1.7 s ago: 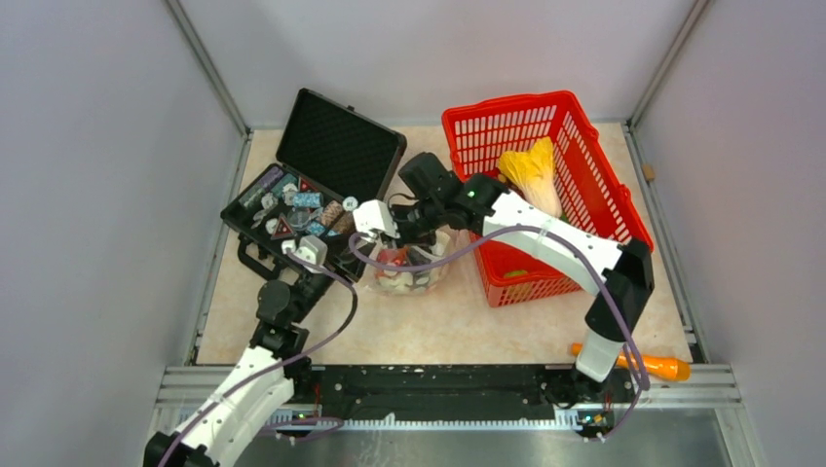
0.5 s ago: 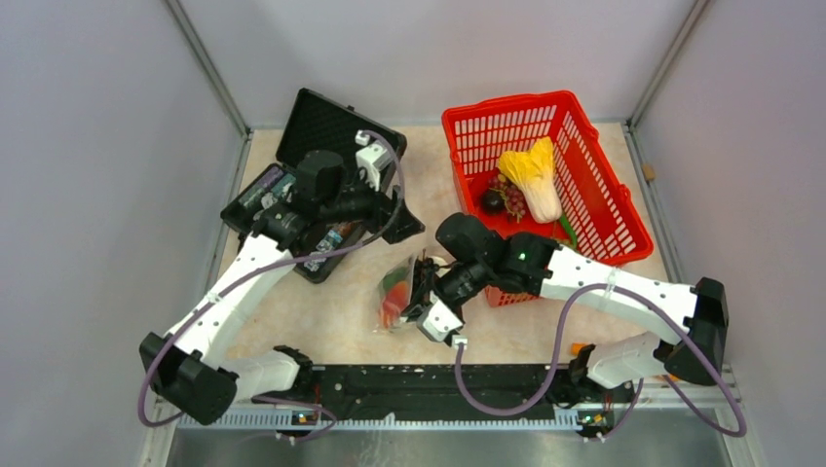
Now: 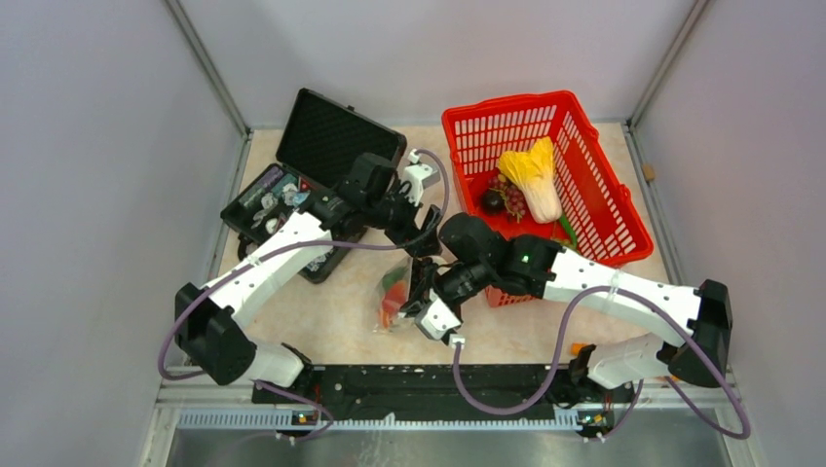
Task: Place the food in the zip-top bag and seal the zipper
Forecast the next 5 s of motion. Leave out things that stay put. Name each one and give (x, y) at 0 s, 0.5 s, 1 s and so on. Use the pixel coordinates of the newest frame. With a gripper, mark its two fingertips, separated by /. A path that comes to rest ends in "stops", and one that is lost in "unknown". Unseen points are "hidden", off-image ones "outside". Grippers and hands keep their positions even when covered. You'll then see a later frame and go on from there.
clear zip-top bag with toy food: (405, 292) (406, 290) (397, 276) (387, 258) (383, 252) (383, 252) (383, 251) (383, 250) (404, 260) (371, 282) (375, 302)
robot's left gripper: (419, 232)/(441, 251) (424, 233)/(425, 234) (397, 216)/(397, 216) (364, 205)/(364, 205) (353, 209)/(353, 209) (353, 208)/(353, 208) (354, 208)/(354, 208) (354, 208)/(354, 208) (334, 206)/(368, 197) (321, 193)/(361, 193) (334, 195)/(372, 212)
robot's right gripper: (402, 313)/(401, 312) (401, 308)/(401, 308) (405, 305)/(398, 283) (399, 272)/(413, 250) (405, 276)/(426, 261) (392, 275)/(417, 261) (392, 266)/(412, 255) (398, 253)/(400, 252) (411, 239)/(412, 238) (393, 262)/(394, 260) (410, 278)/(410, 277)

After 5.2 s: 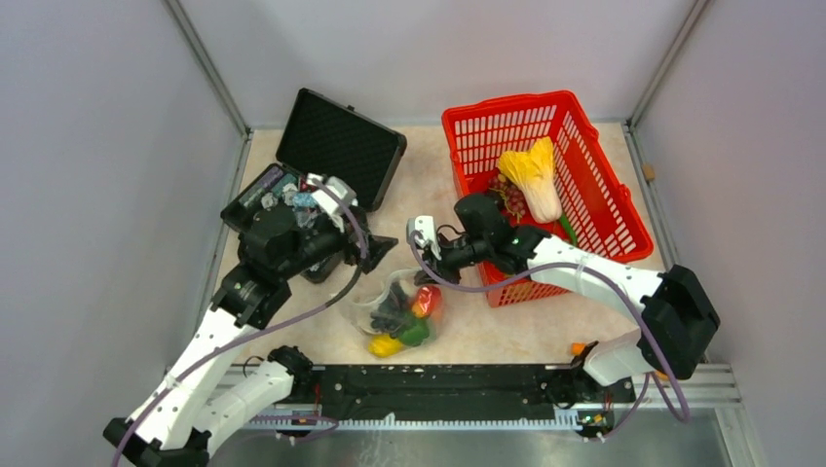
robot's left gripper: (369, 212)/(397, 238) (400, 233)/(412, 262) (419, 251)/(428, 287) (418, 269)/(420, 274) (415, 271)/(415, 271) (413, 270)/(413, 270) (410, 252)/(418, 276) (428, 259)/(431, 274) (431, 267)/(431, 268) (422, 269)/(422, 269) (422, 268)/(422, 268)

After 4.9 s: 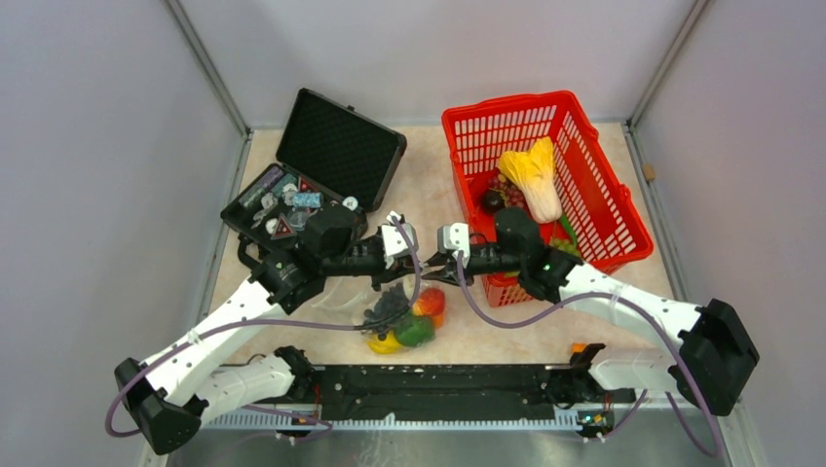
robot's right gripper: (421, 274)/(421, 266) (423, 263)/(422, 258) (423, 271)/(422, 262) (423, 262)/(423, 260) (423, 259)/(423, 257) (421, 256)/(421, 256) (420, 259)/(420, 250) stops

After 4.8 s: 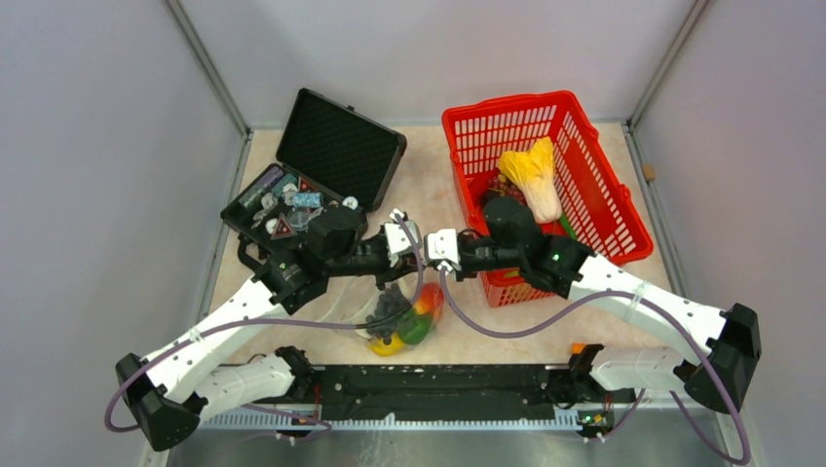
robot's left gripper: (425, 266)/(425, 266) (422, 263)/(422, 264) (412, 262)/(412, 262) (413, 263)/(414, 263) (416, 263)/(416, 264) (417, 263)/(417, 263) (418, 261)/(418, 262) (418, 261)/(418, 262) (415, 262)/(415, 262) (407, 263)/(407, 263) (412, 268)/(412, 268)

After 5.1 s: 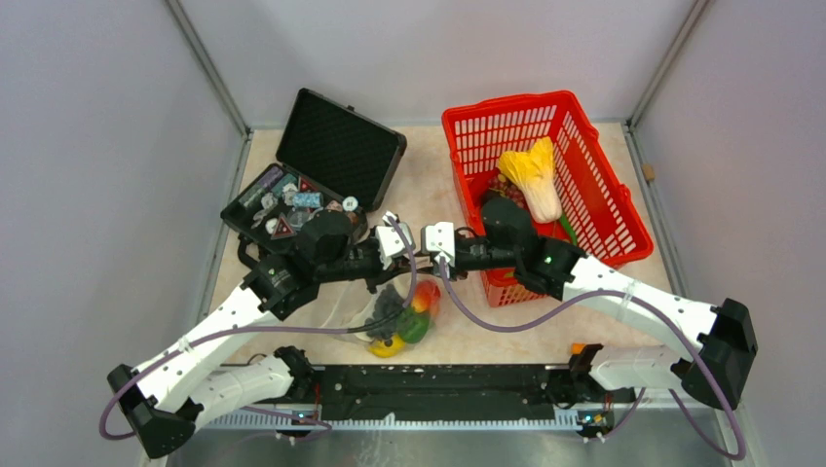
robot's right gripper: (414, 269)/(413, 257) (415, 264)/(415, 262) (416, 256)/(416, 256) (419, 257)/(419, 257) (420, 257)/(420, 256) (421, 257)/(421, 256) (424, 255)/(424, 255) (425, 254)/(426, 252) (425, 266)/(426, 248) (421, 264)/(421, 258) (421, 259)/(421, 259)

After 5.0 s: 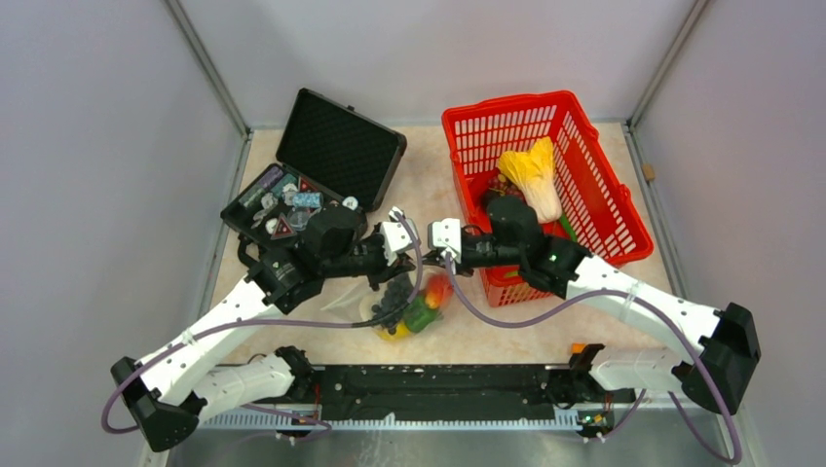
clear zip-top bag with toy food: (394, 299) (390, 294) (388, 295) (389, 292) (391, 292) (392, 293) (390, 291) (393, 290) (396, 287) (395, 283) (395, 280)
robot's left gripper: (414, 265)/(414, 265) (397, 265)/(398, 266) (379, 267)/(380, 268) (389, 271)/(390, 272) (393, 270)/(394, 271) (391, 269)/(392, 270) (371, 273)/(372, 274) (354, 273)/(354, 274) (342, 280)/(342, 281) (317, 260)/(343, 294) (306, 215)/(346, 239)
robot's right gripper: (421, 259)/(421, 258) (424, 254)/(424, 253) (424, 251)/(425, 250) (426, 263)/(428, 248) (415, 265)/(415, 248) (413, 261)/(413, 260) (414, 257)/(414, 256) (418, 251)/(418, 251) (423, 249)/(423, 248) (425, 246)/(425, 245) (419, 243)/(421, 234)

